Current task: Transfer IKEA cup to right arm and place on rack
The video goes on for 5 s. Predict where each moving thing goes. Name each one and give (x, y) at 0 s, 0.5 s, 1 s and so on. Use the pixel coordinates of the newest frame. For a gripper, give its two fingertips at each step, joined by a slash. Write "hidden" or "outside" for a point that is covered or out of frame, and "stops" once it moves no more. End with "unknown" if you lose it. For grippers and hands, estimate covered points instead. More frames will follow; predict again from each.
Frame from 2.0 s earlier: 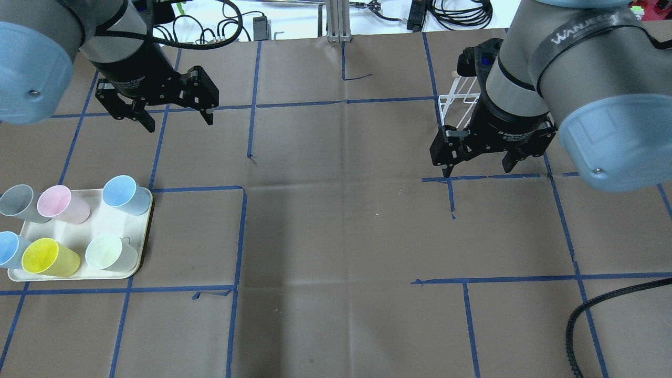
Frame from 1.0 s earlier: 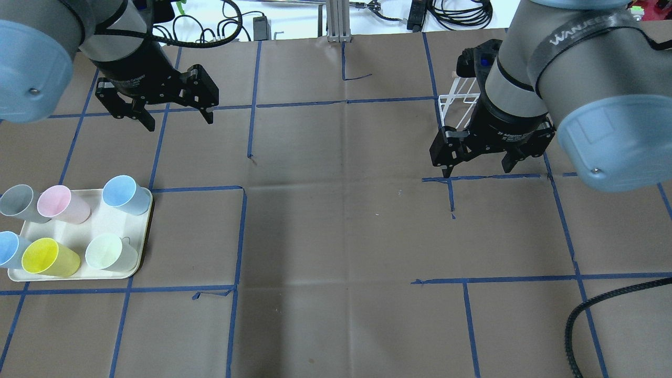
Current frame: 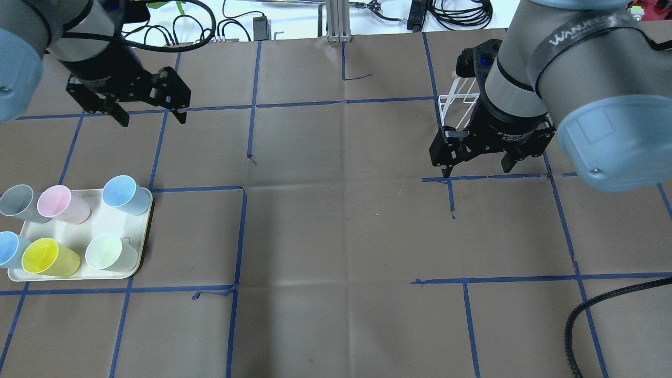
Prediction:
light blue cup: (127, 195) (127, 195) (127, 195) (127, 195) (127, 195) (127, 195) (127, 195) (127, 195) (125, 198) (112, 192) (91, 171)
robot's left gripper: (130, 123)/(183, 119) (58, 134)/(109, 131) (39, 149)/(86, 142) (69, 149)/(113, 145) (102, 171)/(141, 169) (116, 194)/(153, 191) (118, 202)/(155, 200) (117, 202)/(153, 201) (127, 201)/(144, 200) (127, 192)/(128, 192) (98, 167)/(100, 167)

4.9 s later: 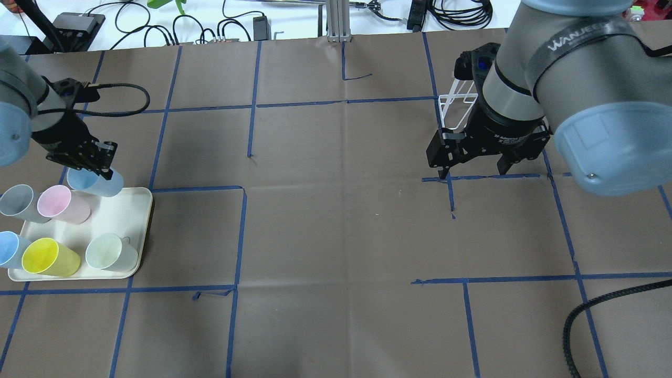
light blue cup: (96, 180) (79, 150) (108, 118) (174, 84) (232, 63) (261, 69) (287, 73) (298, 72) (303, 71) stops
robot's left gripper: (109, 177)/(110, 177) (80, 140)/(81, 140) (114, 116)/(115, 116) (183, 74)/(184, 74) (243, 66)/(244, 66) (280, 84)/(281, 84) (294, 83)/(294, 84) (308, 84)/(309, 84) stops
robot's right gripper: (442, 174)/(496, 171) (407, 139)/(457, 143) (360, 80)/(398, 105) (340, 44)/(358, 90) (343, 54)/(353, 99) (344, 60)/(351, 105) (349, 53)/(349, 98) (345, 48)/(345, 94) (329, 50)/(331, 95) (318, 50)/(322, 94) (315, 44)/(319, 89)

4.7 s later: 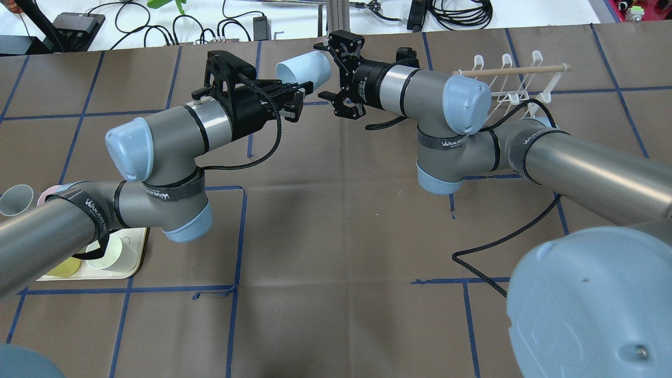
light blue cup: (303, 71) (303, 71) (303, 72) (303, 72) (303, 73) (308, 69) (315, 62) (322, 55) (339, 48) (407, 26) (442, 16)
robot's left gripper: (310, 84)/(311, 85) (310, 84)/(311, 85) (311, 84)/(312, 85) (311, 84)/(312, 85) (306, 81)/(308, 82) (292, 76)/(314, 86) (274, 68)/(308, 84) (231, 61)/(267, 73) (189, 67)/(226, 69) (175, 77)/(215, 71) (167, 105)/(214, 98)
robot's right gripper: (317, 45)/(321, 90) (312, 45)/(316, 90) (305, 49)/(310, 93) (304, 50)/(309, 92) (302, 55)/(306, 88) (301, 54)/(305, 86) (301, 54)/(305, 86) (319, 36)/(323, 67) (352, 21)/(367, 42) (399, 6)/(424, 11) outside

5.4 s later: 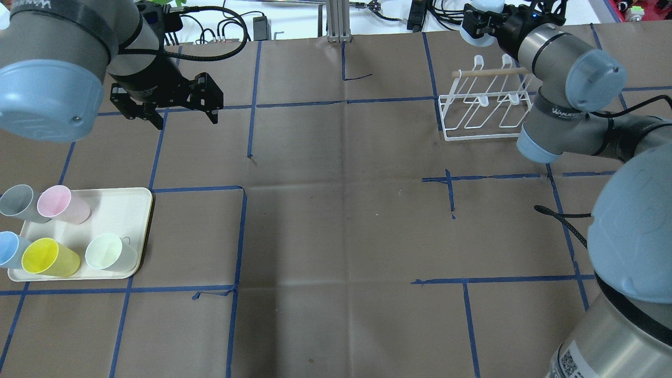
light blue cup: (481, 22) (481, 36) (481, 41) (480, 46) (477, 60) (473, 75) (472, 77) (472, 77) (472, 77) hidden (472, 77)
pale green-white cup: (111, 253) (111, 253) (111, 253) (111, 253) (111, 253) (111, 253) (111, 253) (111, 253) (110, 253) (95, 243) (56, 194)
robot's left gripper: (164, 125)/(214, 120) (159, 164)/(209, 160) (107, 204)/(157, 200) (62, 229)/(110, 226) (68, 236)/(112, 234) (94, 245)/(134, 243) (108, 255)/(146, 253) (106, 257)/(142, 255) (120, 259)/(133, 258) (115, 247)/(117, 247) (77, 196)/(78, 196)
robot's right gripper: (467, 9)/(494, 6) (466, 28)/(492, 26) (468, 34)/(493, 32) (466, 38)/(491, 36) (466, 41)/(493, 39) (463, 44)/(497, 42) (465, 30)/(501, 27) (445, 7)/(481, 3) outside/(417, 6) outside/(383, 22) outside/(360, 41)

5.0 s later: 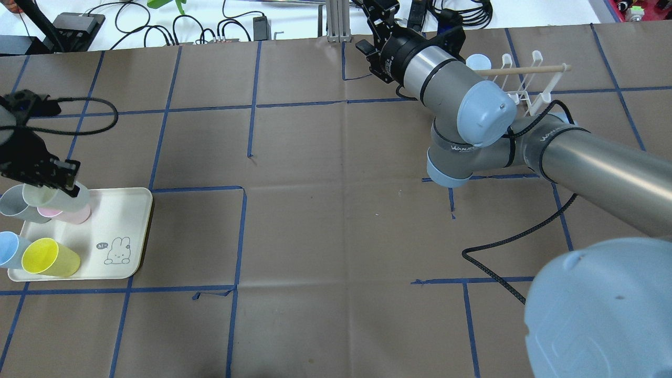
pale green-white cup: (56, 194) (59, 138) (122, 97) (181, 69) (212, 75) (244, 80) (264, 85) (277, 89) (289, 92) stops
robot's left gripper: (77, 196)/(78, 196) (77, 137)/(79, 137) (136, 93)/(138, 94) (196, 73)/(197, 73) (239, 79)/(240, 80) (259, 91)/(260, 91) (272, 100)/(273, 100) (293, 105)/(294, 106) stops
robot's right gripper: outside/(360, 41) (353, 6)/(355, 50) (352, 8)/(353, 52) (350, 15)/(352, 59) (350, 19)/(353, 62) (349, 31)/(352, 74) (339, 40)/(344, 84) (335, 43)/(341, 87) (338, 55)/(343, 98) (339, 50)/(342, 95) (329, 52)/(330, 98)

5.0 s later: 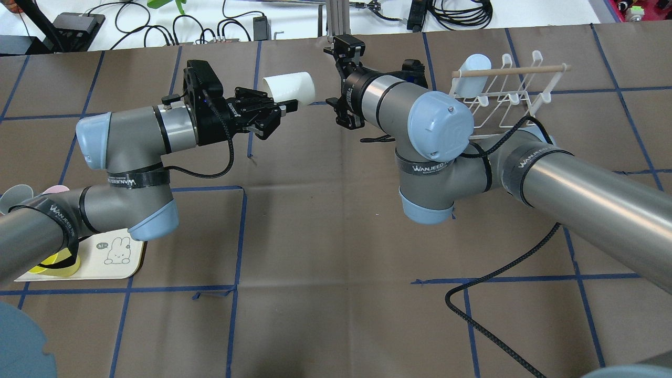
robot's right gripper: (329, 52)/(330, 98) (319, 61)/(322, 107) (313, 69)/(316, 114) (308, 66)/(311, 111) (301, 67)/(305, 112) (299, 65)/(303, 109) (298, 68)/(302, 112) (296, 67)/(300, 111) (293, 69)/(297, 111) (291, 74)/(295, 106) (291, 73)/(294, 106)

